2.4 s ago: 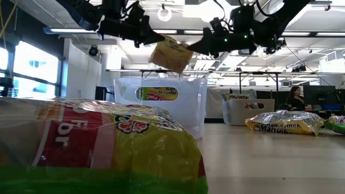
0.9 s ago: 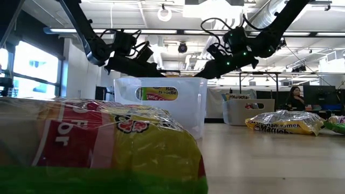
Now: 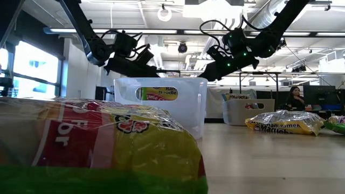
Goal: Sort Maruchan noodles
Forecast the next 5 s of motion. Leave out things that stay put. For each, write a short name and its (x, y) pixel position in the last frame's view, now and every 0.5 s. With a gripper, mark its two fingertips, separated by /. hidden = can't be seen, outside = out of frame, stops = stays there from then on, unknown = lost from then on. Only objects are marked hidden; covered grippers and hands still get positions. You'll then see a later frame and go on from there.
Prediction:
robot's left gripper: (166, 83)/(166, 83) (165, 85)/(166, 85) (165, 85)/(165, 85) (165, 85)/(165, 85) (164, 87)/(164, 87) (164, 84)/(164, 84) (162, 82)/(162, 82) (161, 84)/(161, 84) (161, 84)/(161, 84) (161, 79)/(161, 79) (154, 77)/(154, 77)
robot's right gripper: (194, 81)/(194, 81) (195, 84)/(195, 84) (196, 91)/(196, 91) (196, 94)/(196, 94) (195, 94)/(197, 93) (198, 82)/(199, 80) (216, 95)/(216, 95) (206, 104)/(206, 104) (199, 110)/(199, 110) (196, 107)/(196, 107) (199, 85)/(199, 85)

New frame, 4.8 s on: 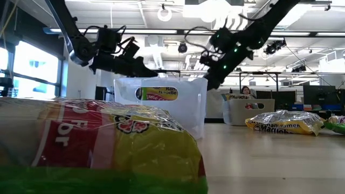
robot's left gripper: (157, 75)/(157, 75) (155, 76)/(155, 76) (158, 72)/(158, 72) (146, 64)/(146, 64) (122, 80)/(122, 79) (99, 85)/(100, 81) (66, 72)/(66, 65) (15, 81)/(14, 70) (2, 72)/(4, 53) outside outside
robot's right gripper: (198, 92)/(198, 92) (202, 76)/(202, 76) (202, 77)/(202, 77) (206, 74)/(206, 74) (212, 72)/(212, 72) (213, 71)/(213, 71) (213, 71)/(213, 71) (213, 72)/(213, 72) stops

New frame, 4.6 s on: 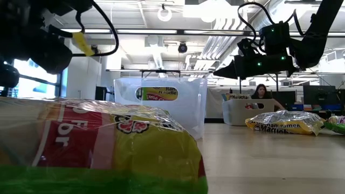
robot's left gripper: outside outside outside outside outside outside outside outside outside (56, 90)/(56, 90) (103, 79)/(103, 79)
robot's right gripper: (213, 74)/(213, 74) (213, 74)/(213, 74) (213, 74)/(213, 74) (213, 74)/(213, 74) (213, 74)/(213, 74) (213, 74)/(213, 74) (213, 74)/(213, 74) (213, 74)/(213, 74) (213, 74)/(213, 74) (212, 72)/(212, 72) (194, 65)/(194, 65)

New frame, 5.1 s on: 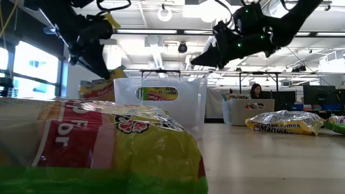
yellow and red beef ramen packet: (105, 89) (130, 73) (142, 65) (145, 61) (148, 57) (148, 54) (150, 47) (155, 35) (157, 21) (157, 16) (156, 26)
robot's left gripper: (109, 78)/(109, 78) (131, 64)/(131, 64) (139, 55)/(139, 55) (142, 52)/(142, 52) (145, 47)/(145, 47) (148, 42)/(148, 42) (147, 38)/(148, 37) (133, 23)/(133, 18) (133, 29)/(133, 22) (147, 26)/(146, 15) (148, 21)/(148, 17)
robot's right gripper: (191, 63)/(191, 63) (177, 44)/(178, 51) (154, 52)/(159, 65) (152, 53)/(157, 66) (148, 53)/(153, 67) (147, 49)/(149, 60) (147, 50)/(148, 57) (162, 37)/(162, 42) (162, 22)/(160, 28) (162, 18)/(160, 24) (161, 22)/(159, 29)

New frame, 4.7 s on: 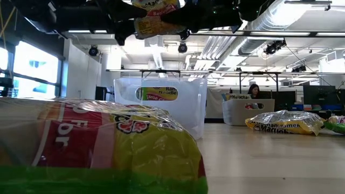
yellow and red beef ramen packet: (157, 15) (155, 34) (161, 49) (173, 53) (175, 51) (184, 57) (205, 72) (226, 87) (237, 99) (238, 105) (239, 106)
robot's left gripper: (149, 23)/(147, 14) (148, 26)/(148, 25) (152, 50)/(152, 49) (165, 51)/(165, 51) (165, 49)/(165, 49) (161, 47)/(162, 44) (154, 53)/(155, 52) stops
robot's right gripper: (162, 18)/(160, 24) (168, 28)/(170, 34) (178, 15)/(179, 22) (176, 40)/(175, 47) (174, 50)/(174, 53) (188, 43)/(188, 44) (226, 63)/(226, 63) (241, 91)/(241, 91) (237, 99)/(237, 99) (238, 105)/(237, 105) (237, 96)/(236, 94)

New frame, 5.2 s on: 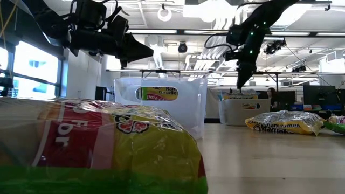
yellow ramen packet with silvery back: (285, 122) (285, 122) (285, 122) (285, 122) (285, 122) (285, 122) (285, 122) (285, 122) (285, 122) (281, 122) (278, 122)
green-edged ramen packet: (337, 124) (337, 124) (337, 124) (337, 124) (337, 124) (337, 124) (337, 124) (337, 124) (337, 122) (334, 126) (327, 126)
robot's left gripper: (154, 54)/(154, 52) (153, 54)/(154, 53) (153, 56)/(154, 54) (153, 56)/(154, 54) (153, 56)/(154, 55) (154, 62)/(154, 60) (157, 69)/(157, 68) stops
robot's right gripper: (238, 88)/(238, 87) (247, 101)/(247, 101) (242, 103)/(242, 102) (240, 98)/(240, 98) (231, 77)/(231, 77) (233, 61)/(233, 61) (249, 68)/(249, 68) (326, 80)/(326, 81) outside outside (316, 97)/(316, 97)

